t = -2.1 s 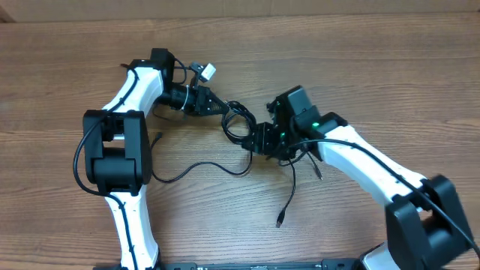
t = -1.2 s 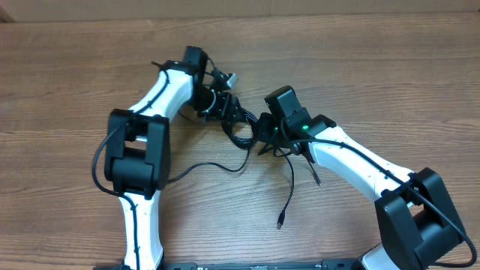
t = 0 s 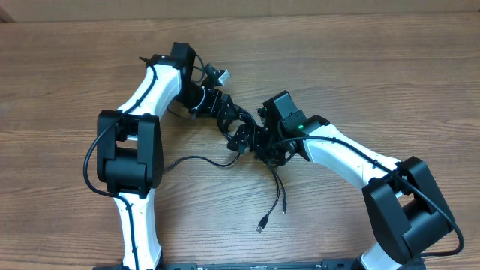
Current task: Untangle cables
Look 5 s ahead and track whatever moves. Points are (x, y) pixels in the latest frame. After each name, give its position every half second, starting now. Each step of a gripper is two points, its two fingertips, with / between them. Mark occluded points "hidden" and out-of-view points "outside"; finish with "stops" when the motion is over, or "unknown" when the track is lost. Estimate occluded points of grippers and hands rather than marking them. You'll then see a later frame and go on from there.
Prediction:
tangled black cable bundle: (237, 140) (237, 145) (236, 145) (221, 146) (217, 148) (226, 149) (234, 151) (240, 149) (247, 147) (247, 140) (250, 138)
robot's left gripper: (224, 115)/(238, 116) (231, 129)/(254, 129) (229, 139)/(262, 141) (224, 148)/(243, 152) (221, 143)/(221, 143) (251, 158)/(251, 158) (240, 155)/(240, 155) (246, 159)/(246, 159) (251, 152)/(251, 152) (196, 137)/(200, 138) (198, 111)/(199, 110)
robot's right gripper: (233, 154)/(262, 161) (295, 123)/(321, 141) (297, 123)/(323, 142) (292, 124)/(317, 143) (293, 123)/(318, 142) (293, 141)/(322, 155) (276, 131)/(288, 150) (267, 140)/(276, 152) (276, 143)/(276, 144) stops

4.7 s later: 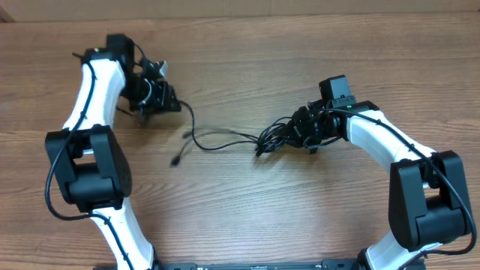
tangled black cable bundle: (247, 137) (251, 140) (251, 135) (256, 145) (260, 152) (259, 145) (244, 139) (231, 131) (235, 130) (236, 128) (237, 126)
robot's left gripper: (167, 112)/(181, 110) (236, 152)/(236, 152) (191, 135)/(191, 135) (201, 119)/(207, 118) (242, 144)/(247, 143) (251, 171)/(268, 169) (246, 154)/(246, 154) (224, 140)/(224, 140) (239, 137)/(239, 137) (225, 129)/(225, 129) (220, 129)/(225, 127)
robot's right gripper: (278, 142)/(279, 142) (280, 142)/(280, 143) (281, 143)/(282, 144) (281, 139)/(304, 164) (317, 141)/(345, 162) (312, 155)/(343, 174) (304, 154)/(334, 173) (266, 152)/(294, 165) (268, 143)/(289, 151) (284, 144)/(286, 145) (287, 139)/(287, 139)

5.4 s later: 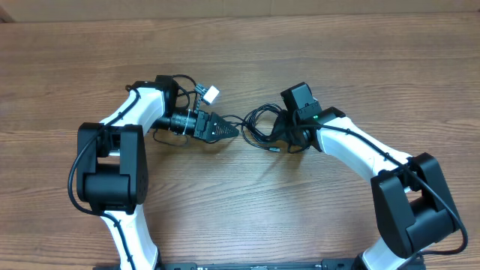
robot's left gripper: (231, 133)/(238, 133) (235, 138)/(236, 138) (213, 128)/(213, 136) (225, 121)/(231, 133) (203, 132)/(233, 132) (222, 133)/(232, 131) (237, 132)/(254, 128) (247, 136)/(254, 134) (250, 134)/(250, 134) (256, 124)/(256, 124) (249, 119)/(249, 119)
robot's right gripper: (284, 136)/(284, 136) (283, 136)/(284, 137) (283, 136)/(284, 137) (283, 136)/(284, 137) (283, 137)/(285, 138) (250, 150)/(268, 158) (276, 129)/(293, 136) (275, 126)/(287, 129) (274, 138)/(288, 142) (270, 141)/(289, 148) (254, 143)/(283, 154)

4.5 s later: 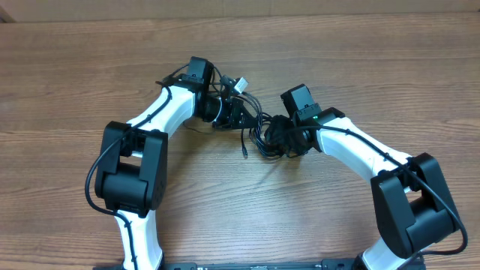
robot's left gripper: (256, 124)/(256, 124) (249, 119)/(249, 119) (237, 122)/(237, 122) (240, 135)/(253, 131) (249, 136)/(249, 136) (245, 121)/(245, 121) (229, 130)/(232, 130) (221, 132)/(234, 129) (244, 131)/(251, 131) (253, 123)/(253, 123) (256, 123)/(256, 123)
robot's right gripper: (270, 141)/(289, 148) (254, 143)/(283, 154) (257, 156)/(287, 165) (271, 157)/(303, 168) (274, 155)/(306, 165) (260, 159)/(292, 168) (263, 155)/(295, 163) (269, 154)/(301, 164) (280, 147)/(299, 153) (271, 145)/(292, 154) (271, 144)/(271, 144)

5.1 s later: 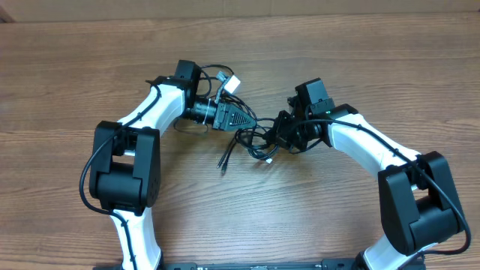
tangled black cable bundle: (245, 124) (243, 125) (242, 126) (241, 126) (242, 126) (243, 126) (243, 126) (242, 127) (236, 129) stops
robot's left gripper: (255, 122)/(255, 122) (253, 121)/(253, 121) (239, 123)/(251, 120) (218, 128)/(219, 128) (232, 133)/(240, 131) (241, 136)/(246, 135) (245, 137)/(246, 137) (240, 128)/(240, 128) (222, 120)/(222, 120) (207, 130)/(228, 123) (239, 129)/(240, 129)
robot's right gripper: (268, 144)/(268, 144) (269, 149)/(269, 149) (270, 148)/(270, 148) (269, 148)/(270, 148) (269, 147)/(270, 148) (269, 147)/(270, 148) (269, 147)/(270, 148) (271, 150)/(272, 151) (275, 157)/(279, 158) (270, 153)/(275, 154) (268, 152)/(277, 154)

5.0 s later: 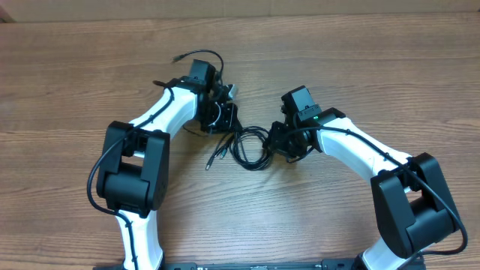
tangled black cable bundle: (237, 130) (225, 126) (212, 122) (210, 124) (210, 122) (215, 117) (217, 106) (217, 103) (221, 111) (224, 118) (227, 124)
robot's left gripper: (239, 129)/(240, 129) (234, 119)/(235, 119) (198, 107)/(198, 107) (198, 107)/(198, 107) (197, 107)/(197, 107) (197, 105)/(197, 105) (197, 101)/(197, 100) (197, 101)/(197, 100) (189, 122)/(189, 122) (177, 131)/(190, 125) (180, 107)/(201, 99)
robot's right gripper: (268, 152)/(277, 154) (257, 149)/(282, 156) (231, 144)/(260, 156) (265, 133)/(286, 151) (251, 153)/(272, 145) (225, 144)/(244, 134) (227, 117)/(253, 111) (244, 109)/(244, 109) (301, 141)/(301, 141) (296, 134)/(317, 137) (284, 129)/(307, 134)

